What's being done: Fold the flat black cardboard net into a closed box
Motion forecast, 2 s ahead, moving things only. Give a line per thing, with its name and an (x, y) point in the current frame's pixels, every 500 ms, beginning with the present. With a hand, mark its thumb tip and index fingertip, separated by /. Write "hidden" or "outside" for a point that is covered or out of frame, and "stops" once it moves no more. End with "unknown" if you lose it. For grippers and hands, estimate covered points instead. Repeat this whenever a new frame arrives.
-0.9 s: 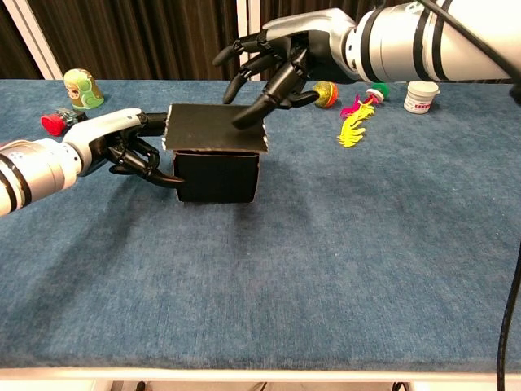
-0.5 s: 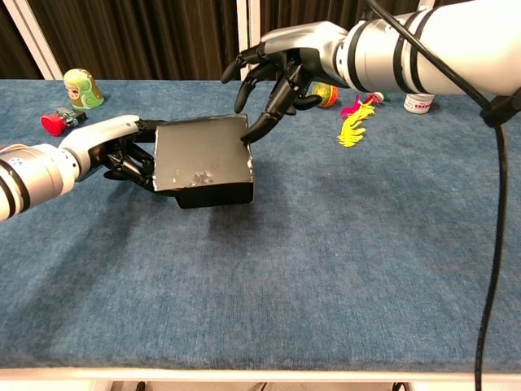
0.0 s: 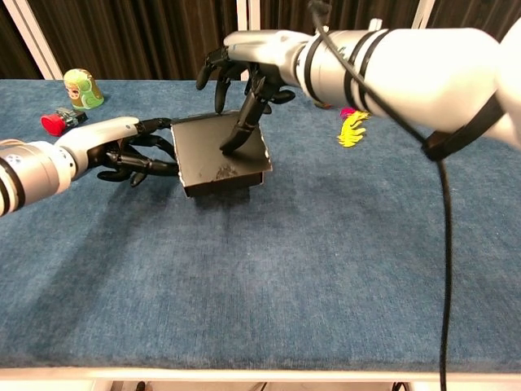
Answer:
black cardboard box: (221, 154) (215, 169) (221, 166) (218, 161) (220, 161)
left robot hand: (181, 169)/(174, 123) (160, 195)/(165, 138) (90, 182)/(113, 103) (67, 168)/(91, 85) (59, 159)/(83, 70)
right robot hand: (222, 149)/(218, 112) (220, 171)/(212, 130) (230, 171)/(210, 125) (233, 173)/(217, 125) (230, 161)/(228, 137)

